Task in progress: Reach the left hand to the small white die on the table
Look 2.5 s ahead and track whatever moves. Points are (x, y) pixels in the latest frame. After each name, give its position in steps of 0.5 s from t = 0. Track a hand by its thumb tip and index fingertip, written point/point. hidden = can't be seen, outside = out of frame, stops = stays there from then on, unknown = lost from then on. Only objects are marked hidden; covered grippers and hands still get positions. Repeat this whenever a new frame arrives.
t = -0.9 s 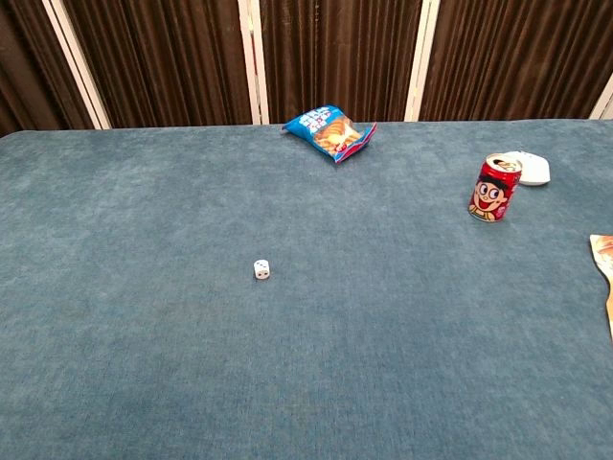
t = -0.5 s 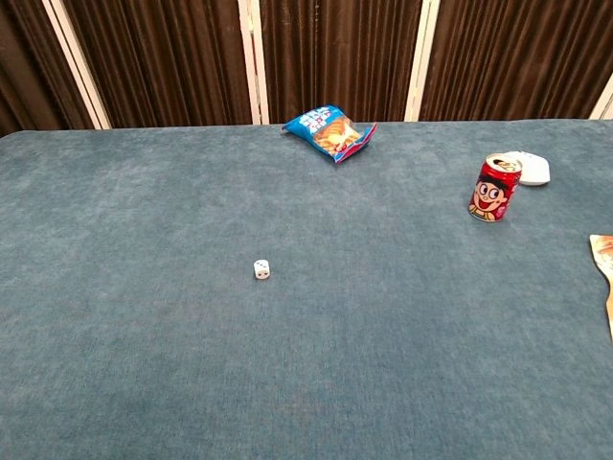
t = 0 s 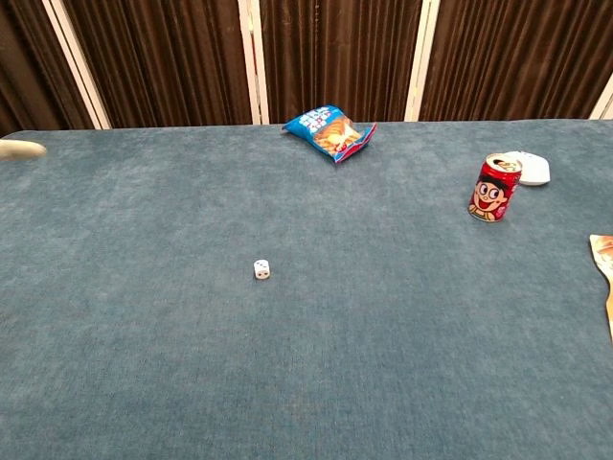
robot hand: (0, 216)/(45, 150) (128, 261)/(176, 205) (218, 294)/(262, 244) (236, 305)/(278, 257) (227, 315)/(271, 263) (220, 333)/(268, 280)

